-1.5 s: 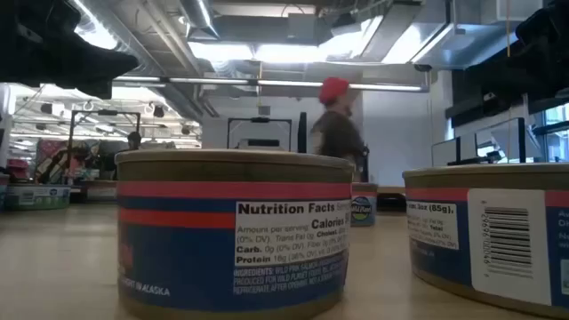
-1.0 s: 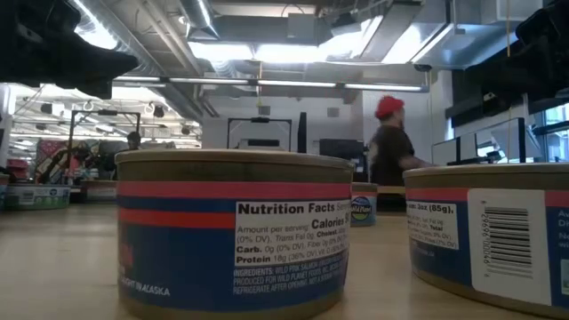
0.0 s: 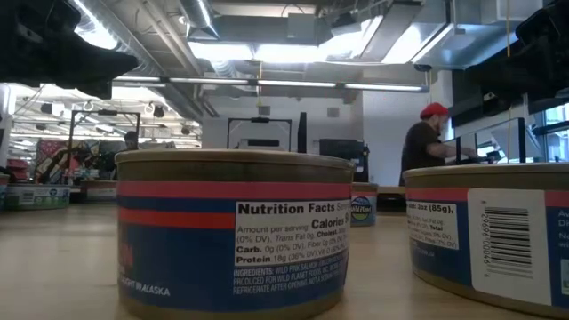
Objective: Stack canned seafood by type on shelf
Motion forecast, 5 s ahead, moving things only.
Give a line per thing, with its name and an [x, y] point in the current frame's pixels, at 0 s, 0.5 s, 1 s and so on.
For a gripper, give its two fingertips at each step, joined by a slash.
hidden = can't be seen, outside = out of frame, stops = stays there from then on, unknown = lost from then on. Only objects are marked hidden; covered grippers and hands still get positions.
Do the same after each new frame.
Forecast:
robot's left gripper: [137, 61]/[136, 61] [137, 61]/[136, 61] [137, 61]/[136, 61] [137, 37]/[136, 37] [145, 29]/[145, 29] [181, 45]/[181, 45] [247, 71]/[247, 71] [287, 135]/[287, 135] [257, 183]/[257, 183] [203, 160]/[203, 160] [285, 68]/[285, 68]
robot's right gripper: [472, 63]/[470, 64] [471, 63]/[470, 64] [471, 63]/[470, 64] [471, 56]/[470, 57] [460, 55]/[459, 55] [430, 71]/[429, 72] [405, 100]/[404, 101] [392, 119]/[392, 119] [390, 123]/[390, 124] [390, 123]/[390, 123] [374, 127]/[373, 127]

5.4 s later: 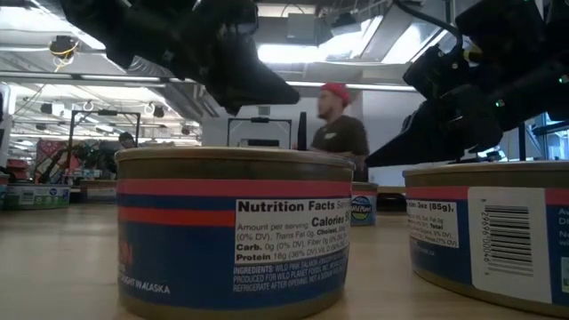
light blue seafood can with pink stripe: [349, 204] [349, 204] [349, 204] [349, 204] [349, 204] [349, 204] [348, 204] [340, 200] [333, 196] stops
robot's left gripper: [297, 99]/[297, 98] [297, 103]/[298, 98] [295, 133]/[299, 124] [316, 153]/[322, 150] [315, 162]/[317, 162] [314, 166]/[314, 166] [314, 182]/[314, 182] [296, 197]/[296, 197] [289, 199]/[289, 199] stops
robot's right gripper: [365, 147]/[365, 147] [358, 151]/[357, 152] [362, 154]/[358, 157] [372, 148]/[366, 151] [382, 144]/[376, 147] [382, 145]/[376, 147] [383, 146]/[377, 149] [388, 150]/[379, 151] [385, 150]/[375, 149] [381, 155]/[369, 149] [379, 151]/[364, 141]

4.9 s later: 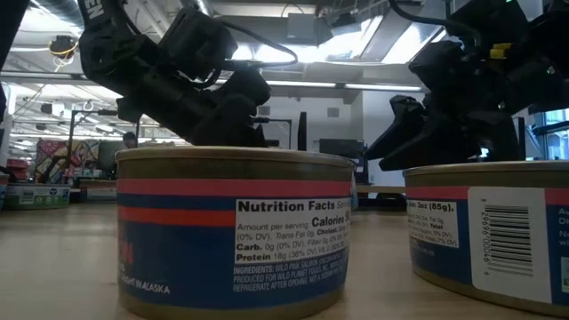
light blue seafood can with pink stripe: [330, 193] [330, 193] [330, 193] [329, 192] [328, 191] [335, 158] [342, 117] [336, 133] [330, 149] [325, 158] hidden
robot's left gripper: [286, 199]/[286, 199] [286, 199]/[286, 199] [286, 199]/[286, 199] [286, 199]/[286, 199] [288, 196]/[288, 196] [275, 162]/[275, 162] [264, 149]/[264, 149] stops
robot's right gripper: [378, 150]/[365, 141] [371, 175]/[339, 145] [362, 205]/[327, 164] [340, 207]/[312, 162] [336, 192]/[320, 165] [346, 151]/[335, 127] [353, 116]/[350, 100] [348, 138]/[348, 127] [335, 158]/[337, 148] [326, 165]/[327, 154] [324, 168]/[325, 155]

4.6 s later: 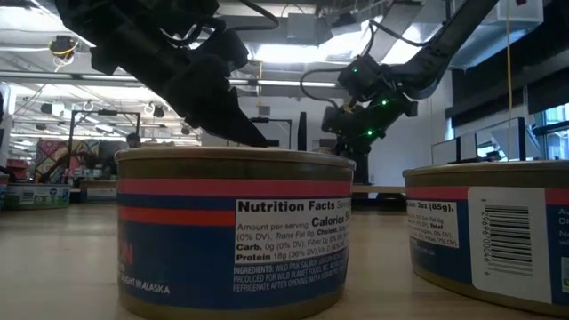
robot's left gripper: [266, 146]/[266, 146] [266, 146]/[266, 146] [266, 146]/[266, 146] [265, 147]/[265, 147] [265, 147]/[265, 147] [210, 135]/[210, 135] [207, 189]/[207, 189] [265, 197]/[265, 197] [311, 183]/[311, 183] [280, 129]/[280, 128] [270, 135]/[270, 135]
robot's right gripper: [326, 166]/[328, 154] [324, 169]/[326, 155] [327, 171]/[328, 157] [333, 154]/[334, 139] [360, 90]/[346, 95] [371, 86]/[348, 95] [392, 125]/[369, 135] [383, 128]/[366, 134] [370, 108]/[356, 118] [346, 133]/[339, 138] [342, 148]/[341, 148]

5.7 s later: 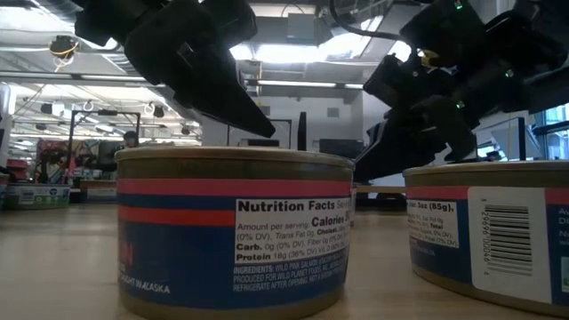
blue seafood can with pink stripe: [328, 204] [331, 201] [332, 199] [332, 199] [332, 199] [333, 199] [333, 199] [335, 197] stops
robot's left gripper: [272, 133]/[271, 133] [272, 134]/[271, 134] [279, 143]/[263, 159] [291, 164]/[269, 197] [297, 165]/[271, 202] [301, 177]/[272, 214] [317, 180]/[291, 221] [322, 181]/[299, 217] [326, 175]/[313, 202] [323, 174]/[307, 207] [320, 175]/[299, 212]
robot's right gripper: [342, 167]/[341, 167] [350, 175]/[349, 175] [351, 178]/[351, 178] [352, 179]/[351, 179] [352, 179]/[351, 179] [352, 179]/[351, 179] [354, 184]/[353, 184] stops

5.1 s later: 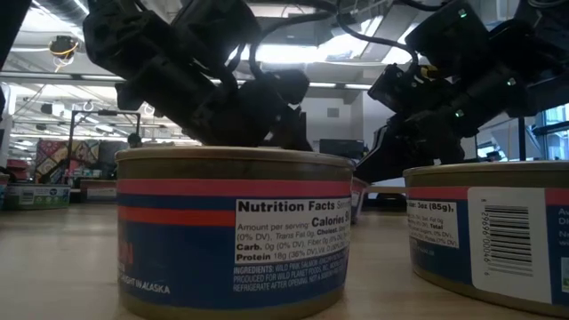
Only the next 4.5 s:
blue seafood can with pink stripe: [337, 196] [336, 196] [336, 194] [336, 193] [336, 192] [336, 191] [336, 190] [335, 187] [333, 182] [330, 176]
robot's left gripper: [321, 173]/[300, 211] [321, 178]/[300, 214] [311, 198]/[288, 231] [332, 173]/[314, 210] [332, 160]/[316, 200] [324, 169]/[307, 208] [323, 176]/[306, 212] [328, 174]/[314, 203] [327, 164]/[318, 192] [324, 157]/[328, 174]
robot's right gripper: [352, 188]/[352, 188] [353, 190]/[353, 189] [354, 191]/[353, 190] [350, 193]/[350, 192] [347, 188]/[346, 188] [346, 186]/[345, 186] [345, 183]/[344, 183] [344, 179]/[343, 179] [380, 139]/[378, 139] [380, 106]/[374, 111]

